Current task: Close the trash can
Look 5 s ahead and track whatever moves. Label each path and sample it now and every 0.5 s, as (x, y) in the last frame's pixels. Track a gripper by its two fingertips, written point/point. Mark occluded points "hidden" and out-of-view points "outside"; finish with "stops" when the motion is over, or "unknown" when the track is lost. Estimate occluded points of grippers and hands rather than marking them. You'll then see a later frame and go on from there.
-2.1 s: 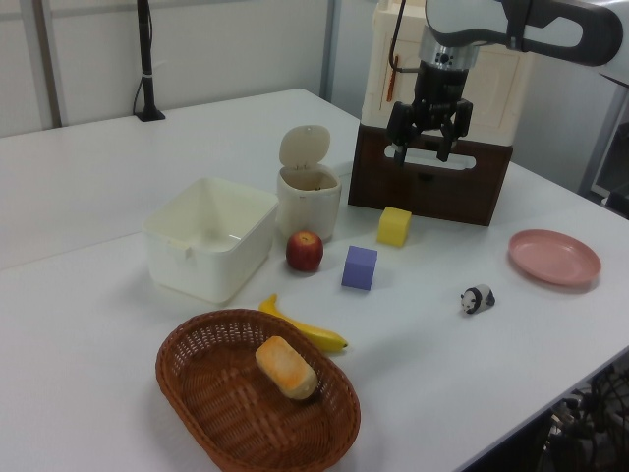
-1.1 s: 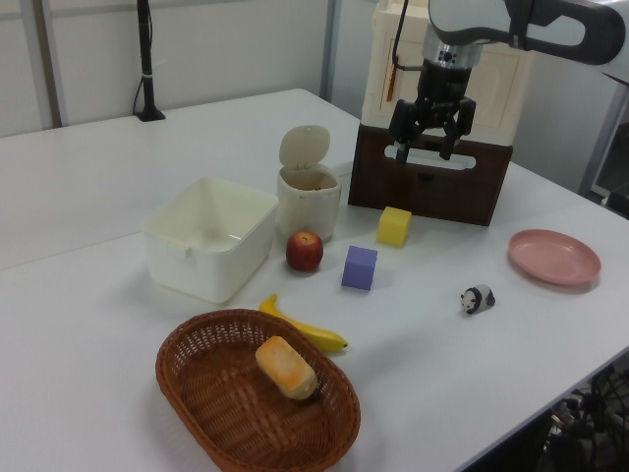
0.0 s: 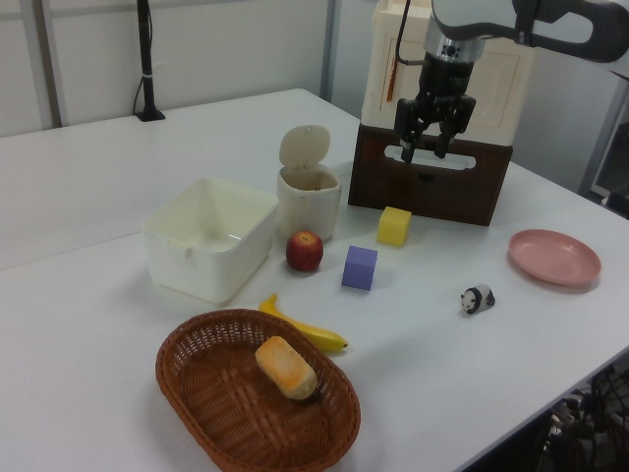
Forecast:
gripper: (440, 154)/(405, 159) (422, 161)/(421, 162) (418, 160)/(418, 160) (394, 136)/(394, 136) (362, 115)/(361, 115) (343, 96)/(342, 96) (327, 91)/(326, 91) (320, 95)/(319, 95) (309, 112)/(308, 112) (308, 115)/(308, 115) (308, 123)/(308, 123)

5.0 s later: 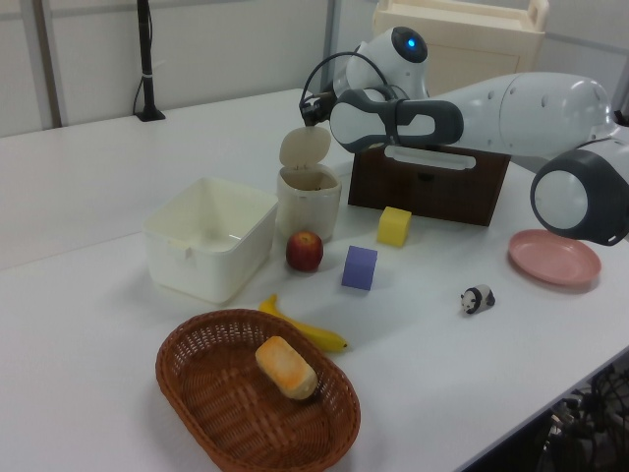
white trash can lid: (305, 147) (306, 148) (306, 149) (308, 154) (309, 161) (310, 169) (310, 174) stops
gripper: (308, 123)/(308, 123) (309, 124)/(309, 124) (310, 129)/(310, 130) (315, 140)/(314, 140) (318, 152)/(318, 152) (318, 163)/(318, 163) (319, 172)/(318, 172) (320, 177)/(320, 177) (320, 179)/(320, 179) (320, 178)/(319, 178) (334, 129)/(334, 129)

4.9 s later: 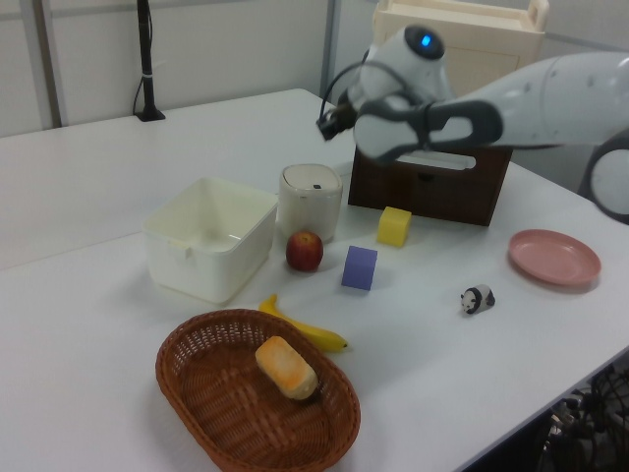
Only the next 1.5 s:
gripper: (325, 137)/(325, 137) (390, 152)/(388, 153) (439, 156)/(412, 162) (465, 152)/(426, 158)

